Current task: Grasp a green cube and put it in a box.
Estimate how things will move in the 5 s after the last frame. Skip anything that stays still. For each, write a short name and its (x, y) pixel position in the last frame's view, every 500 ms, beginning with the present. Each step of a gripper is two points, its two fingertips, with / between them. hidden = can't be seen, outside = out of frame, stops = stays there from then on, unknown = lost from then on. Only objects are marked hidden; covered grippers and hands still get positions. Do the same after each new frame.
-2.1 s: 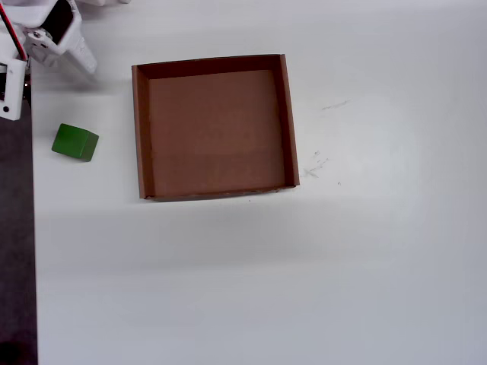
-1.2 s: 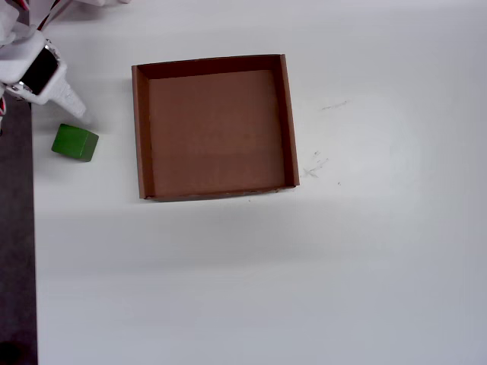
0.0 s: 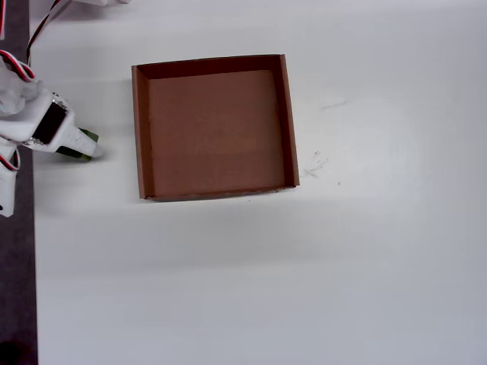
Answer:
green cube: (75, 142) (70, 144) (66, 147) (64, 148) (130, 120) (174, 101) (179, 104) (180, 112) stops
white gripper: (100, 154)/(55, 139) (92, 154)/(54, 141) (84, 155)/(53, 142) (82, 153)/(54, 143) (149, 117)/(115, 119) (192, 95)/(158, 103) (198, 100)/(163, 108) (188, 110)/(148, 113) (154, 104)/(111, 99) (114, 80)/(75, 73) (99, 71)/(62, 63)

